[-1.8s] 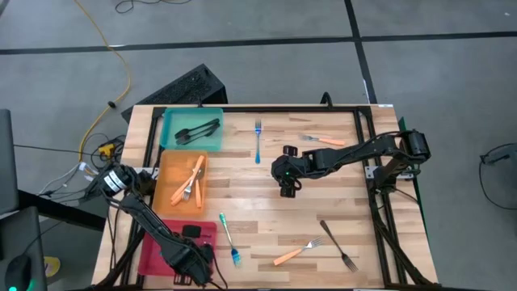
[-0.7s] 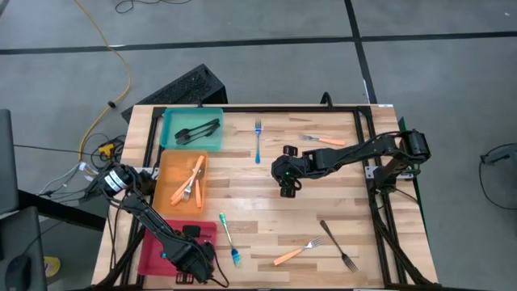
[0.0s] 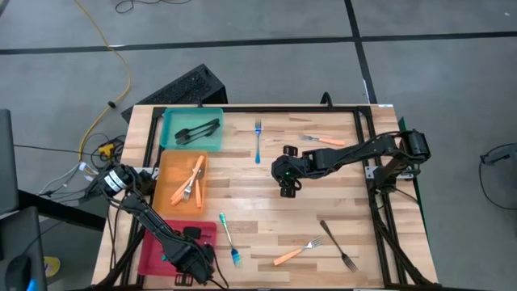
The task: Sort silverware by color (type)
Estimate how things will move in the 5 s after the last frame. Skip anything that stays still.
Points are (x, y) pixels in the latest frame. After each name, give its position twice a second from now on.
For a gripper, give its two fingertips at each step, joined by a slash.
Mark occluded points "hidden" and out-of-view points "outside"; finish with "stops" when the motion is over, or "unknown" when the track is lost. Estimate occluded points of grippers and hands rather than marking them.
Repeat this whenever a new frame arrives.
orange-handled fork: (323, 140) (323, 140) (323, 140) (323, 140) (323, 140) (323, 140) (323, 140) (324, 140) (309, 144) (289, 148) (270, 153)
robot's left gripper: (190, 258)/(189, 261) (186, 257)/(185, 260) (206, 231)/(206, 235) (219, 186)/(220, 189) (222, 189)/(223, 192) (220, 192)/(221, 196) (221, 189)/(222, 193) (221, 191)/(222, 194) (218, 180)/(220, 183) (229, 172)/(229, 176) (247, 170)/(248, 175)
robot's right gripper: (276, 178)/(277, 168) (275, 178)/(276, 167) (275, 178)/(275, 167) (283, 160)/(284, 150) (311, 140)/(315, 132) (329, 146)/(332, 137) (325, 147)/(328, 139) (326, 144)/(327, 141) (295, 131)/(296, 129) (267, 145)/(268, 142) (266, 162)/(266, 158)

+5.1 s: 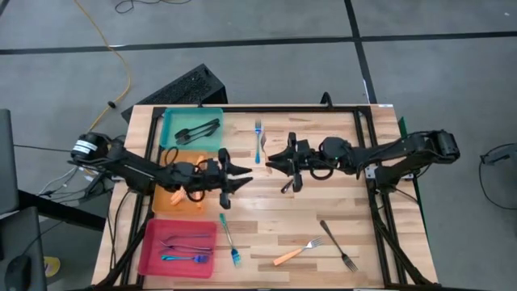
orange-handled fork: (266, 154) (261, 166) (260, 166) (259, 166) (252, 158) (222, 156) (192, 175) (187, 188) stops
robot's left gripper: (252, 171)/(253, 177) (261, 167)/(260, 174) (262, 169)/(261, 176) (262, 170)/(262, 171) (261, 166)/(261, 167) (221, 157)/(221, 157) (189, 177)/(190, 177) (186, 185)/(187, 185) (188, 181)/(189, 181) (187, 180)/(188, 180) (185, 179)/(190, 179)
robot's right gripper: (266, 163)/(266, 159) (262, 175)/(261, 171) (259, 174)/(258, 170) (259, 175)/(258, 170) (259, 181)/(258, 168) (262, 187)/(262, 174) (264, 188)/(264, 175) stops

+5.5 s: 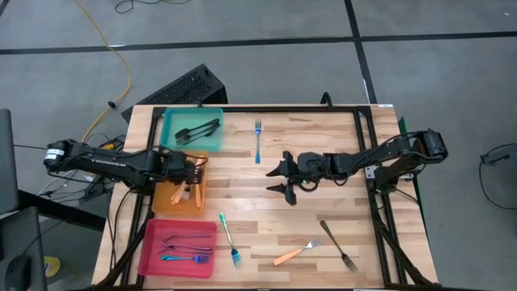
black fork: hidden hidden (298, 174) (298, 174) (298, 174) (298, 174) (278, 156) (271, 142) (262, 163) (256, 174) (255, 177)
robot's left gripper: (188, 177)/(194, 178) (207, 163)/(211, 167) (229, 166)/(230, 173) (237, 177)/(238, 184) (238, 176)/(239, 183) (238, 177)/(239, 184) (238, 176)/(239, 184) (236, 167)/(237, 174) (247, 166)/(247, 173) (259, 171)/(259, 178) (261, 174)/(261, 181)
robot's right gripper: (266, 188)/(266, 176) (268, 180)/(269, 168) (292, 174)/(291, 162) (303, 169)/(297, 159) (304, 172)/(297, 162) (306, 171)/(303, 168) (286, 161)/(286, 161) (270, 139)/(270, 138) (258, 170)/(258, 169) (254, 179)/(254, 178) (254, 179)/(254, 178)

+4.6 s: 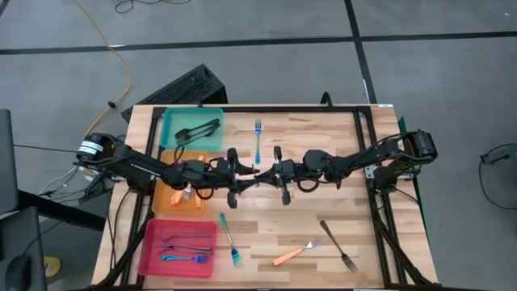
black fork: (255, 176) (255, 177) (255, 173) (259, 163) (248, 145) (219, 115) (200, 112) (200, 116) (198, 120) (192, 119) (192, 122)
robot's left gripper: (260, 173)/(261, 180) (261, 176)/(261, 180) (261, 173)/(261, 173) (264, 163)/(264, 163) (250, 142)/(250, 142) (220, 120)/(220, 120) (198, 111)/(198, 111) (201, 116)/(201, 116) (198, 118)/(198, 118) (193, 119)/(193, 119) (193, 121)/(193, 121)
robot's right gripper: (254, 179)/(254, 178) (254, 180)/(254, 179) (255, 180)/(254, 176) (255, 180)/(254, 166) (256, 175)/(256, 161) (259, 183)/(259, 170) (261, 184)/(260, 171) stops

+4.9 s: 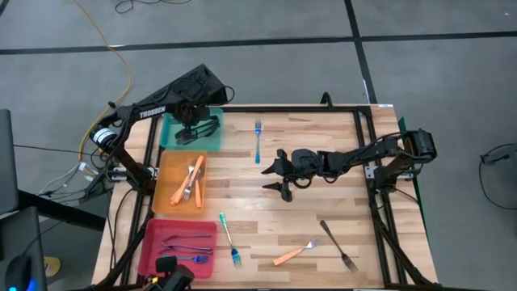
robot's left gripper: (192, 121)/(192, 121) (195, 126)/(195, 126) (197, 128)/(197, 128) (197, 126)/(198, 129) (196, 119)/(197, 124) (216, 116)/(217, 121) (248, 150)/(247, 157) (251, 189)/(249, 197) (248, 198)/(246, 207) stops
robot's right gripper: (262, 187)/(262, 174) (262, 187)/(262, 174) (262, 187)/(262, 174) (262, 187)/(262, 174) (262, 184)/(262, 171) (273, 181)/(275, 169) (280, 158)/(288, 149) (265, 144)/(274, 137) (252, 138)/(262, 132) (255, 142)/(265, 137) (259, 144)/(259, 143)

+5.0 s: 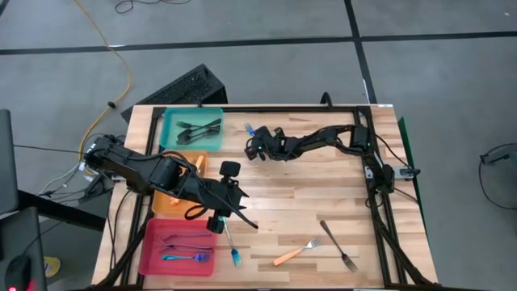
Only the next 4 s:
iridescent blue fork: (258, 141) (256, 151) (269, 146) (263, 149) (261, 161) (260, 167) stops
robot's left gripper: (248, 198)/(246, 206) (247, 196)/(245, 204) (237, 183)/(236, 192) (236, 175)/(236, 183) (249, 171)/(249, 179) (255, 167)/(254, 176) (264, 163)/(262, 177) (265, 162)/(264, 173) (266, 167)/(266, 167)
robot's right gripper: (259, 144)/(259, 143) (256, 147)/(256, 146) (265, 146)/(266, 145) (265, 152)/(265, 150) (264, 164)/(264, 163) (265, 171)/(265, 169) stops

